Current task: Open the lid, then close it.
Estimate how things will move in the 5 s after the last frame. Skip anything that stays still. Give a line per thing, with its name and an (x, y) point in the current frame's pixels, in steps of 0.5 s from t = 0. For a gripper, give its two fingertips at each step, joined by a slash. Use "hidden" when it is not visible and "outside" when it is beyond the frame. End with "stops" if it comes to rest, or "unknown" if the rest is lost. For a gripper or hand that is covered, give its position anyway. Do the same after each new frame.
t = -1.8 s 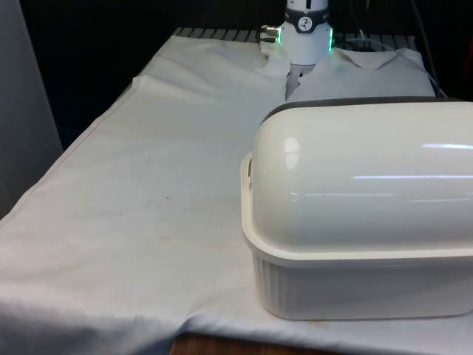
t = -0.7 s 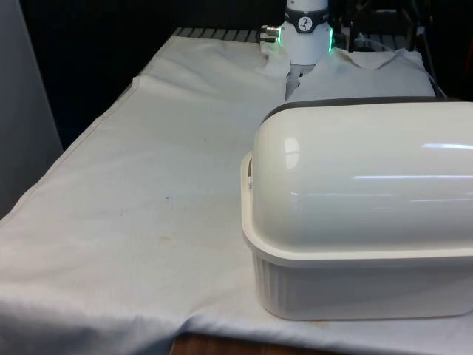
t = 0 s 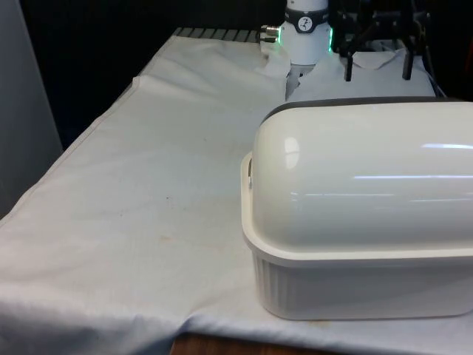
black robot gripper: (347, 80)/(406, 78) (338, 102)/(395, 101) (330, 114)/(389, 114) (324, 124)/(383, 123) (319, 129)/(376, 128) (333, 125)/(360, 125) (336, 123)/(349, 123) (330, 124)/(343, 124) stops

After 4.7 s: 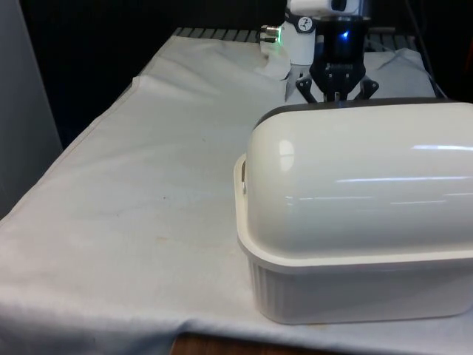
black robot gripper: (330, 127)/(342, 127) (332, 126)/(344, 126) (341, 127)/(353, 127) (346, 124)/(353, 124) (350, 107)/(356, 107) (358, 99)/(364, 99) (365, 90)/(372, 90) (373, 80)/(380, 80) (381, 56)/(388, 56) (388, 24)/(395, 24) outside

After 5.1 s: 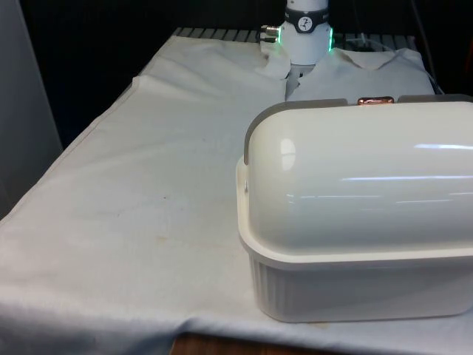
black robot gripper: outside (399, 4)/(407, 4) outside outside outside (363, 77)/(425, 78) (381, 90)/(389, 90) (379, 99)/(389, 99) (379, 101)/(389, 101) (380, 105)/(388, 105) (379, 108)/(387, 108)

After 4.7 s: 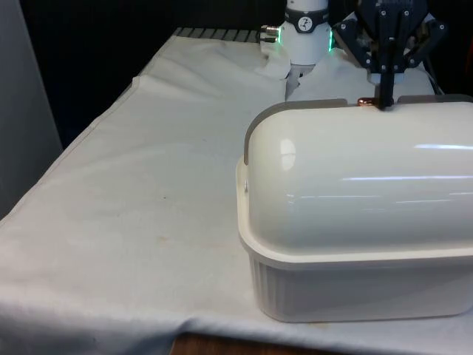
black robot gripper: (380, 108)/(388, 108) (379, 108)/(387, 108) (378, 107)/(385, 107) (377, 104)/(384, 104) (378, 97)/(386, 97) (383, 92)/(390, 92) (388, 81)/(395, 81) (392, 80)/(400, 80) (395, 89)/(403, 89) (394, 98)/(402, 98) (392, 103)/(400, 103)

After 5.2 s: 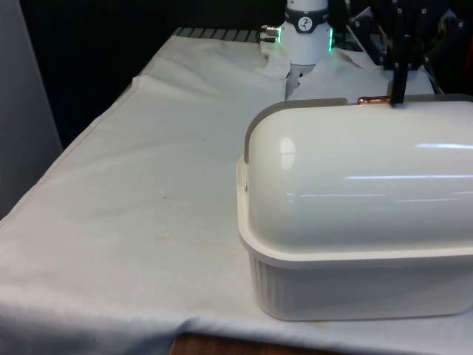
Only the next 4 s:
black robot gripper: (392, 104)/(400, 104) (389, 103)/(396, 103) (384, 104)/(391, 104) (377, 107)/(384, 107) (371, 112)/(378, 112) (376, 118)/(382, 118) (378, 115)/(384, 115) (374, 99)/(379, 99) (359, 99)/(364, 99)

